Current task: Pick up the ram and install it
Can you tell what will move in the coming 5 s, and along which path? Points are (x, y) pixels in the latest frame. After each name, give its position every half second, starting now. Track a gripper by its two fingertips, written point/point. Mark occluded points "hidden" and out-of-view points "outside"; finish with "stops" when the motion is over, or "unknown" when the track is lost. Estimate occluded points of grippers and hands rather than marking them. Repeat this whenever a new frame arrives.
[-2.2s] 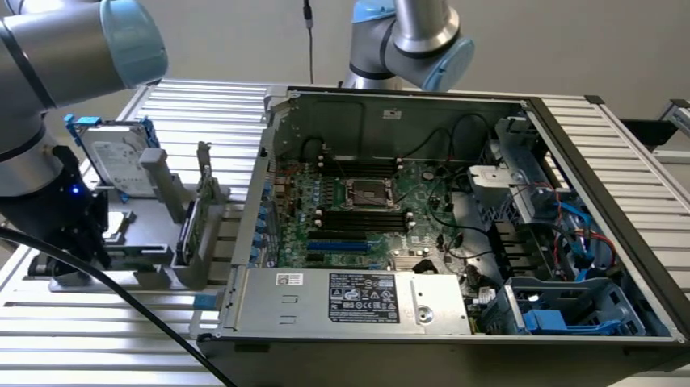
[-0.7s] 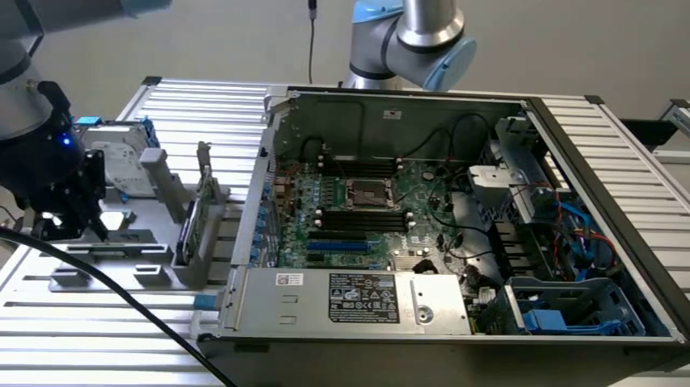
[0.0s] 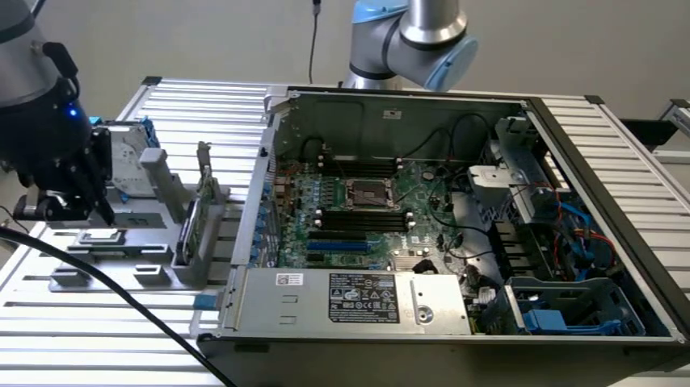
green RAM stick: (105, 220) (112, 207) (121, 195) (131, 185) (141, 175) (154, 167) (170, 162) (187, 157) (203, 153) (220, 150) (241, 149)
gripper: (106, 217)/(104, 220) (111, 205)/(110, 207) (120, 189)/(118, 192) (130, 176)/(129, 178) (145, 169)/(144, 171) (161, 163)/(159, 166) (176, 158)/(175, 161) (192, 154)/(191, 156) (208, 150)/(207, 152) (225, 147)/(225, 149) (245, 145)/(245, 147)

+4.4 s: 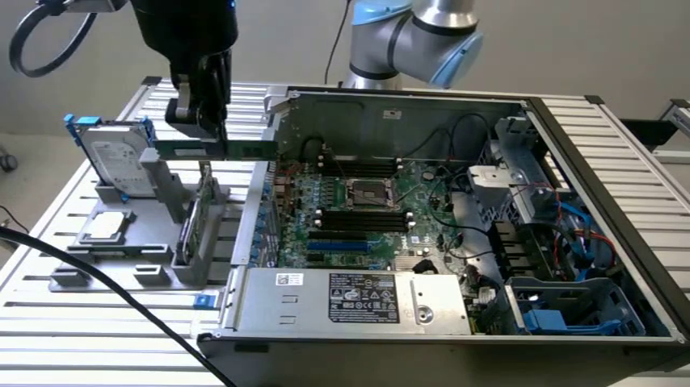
green RAM stick: (216, 151) (237, 149) (258, 147) (278, 146) (298, 145) (319, 144) (338, 146) (350, 150) (360, 154) (362, 157) (364, 159)
gripper: (222, 147)/(221, 150) (241, 145)/(240, 147) (262, 144)/(261, 147) (282, 144)/(282, 146) (302, 143)/(302, 145) (322, 142)/(322, 145) (341, 143)/(341, 146) (354, 149)/(355, 151) (362, 153)/(362, 155) (364, 154)/(364, 156) (365, 158)/(365, 160)

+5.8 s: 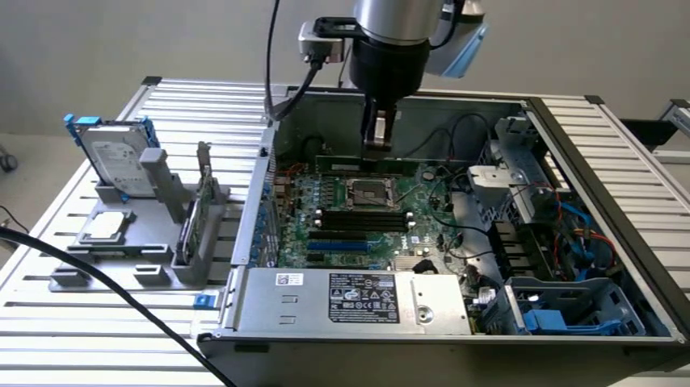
green RAM stick: (367, 166) (367, 167) (368, 168) (367, 172) (367, 176) (367, 181) (367, 185) (367, 190) (366, 194) (366, 198) (365, 203)
gripper: (367, 165)/(367, 168) (367, 168)/(367, 170) (367, 169)/(367, 171) (366, 172)/(366, 174) (366, 176)/(366, 178) (367, 181)/(366, 183) (367, 185)/(367, 187) (366, 190)/(366, 192) (366, 194)/(366, 196) (365, 198)/(365, 200) (365, 203)/(365, 205)

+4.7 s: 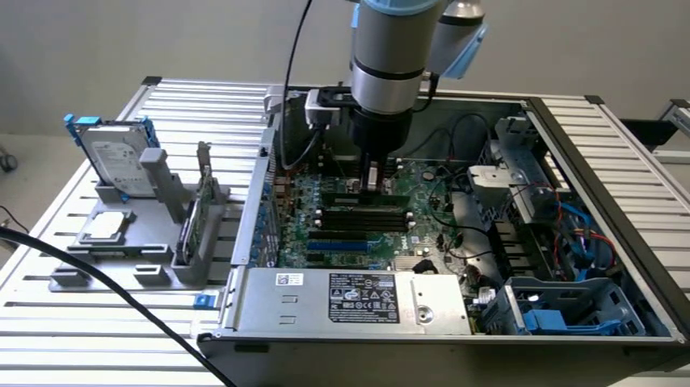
green RAM stick: (365, 200) (365, 205) (364, 209) (364, 211) (364, 212) (364, 212) stops
gripper: (365, 200)/(365, 202) (365, 205)/(365, 207) (365, 208)/(365, 210) (365, 209)/(365, 211) (366, 211)/(365, 213) (366, 212)/(366, 214) stops

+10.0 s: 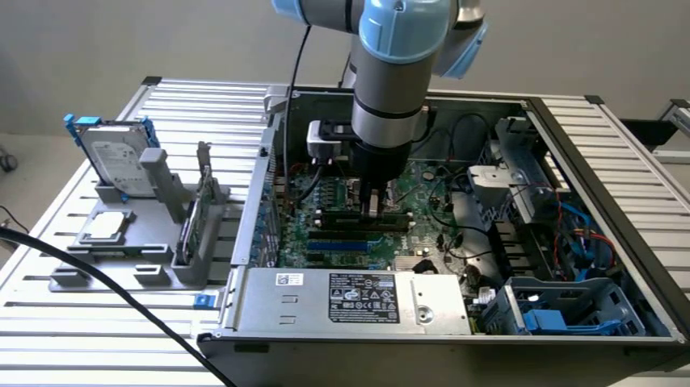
gripper: (366, 219)/(366, 221) (366, 217)/(366, 223) (366, 211)/(366, 218) (366, 205)/(366, 212) (367, 204)/(367, 205) (367, 205)/(367, 205) (367, 205)/(367, 205) (366, 205)/(366, 205) (366, 207)/(366, 207) stops

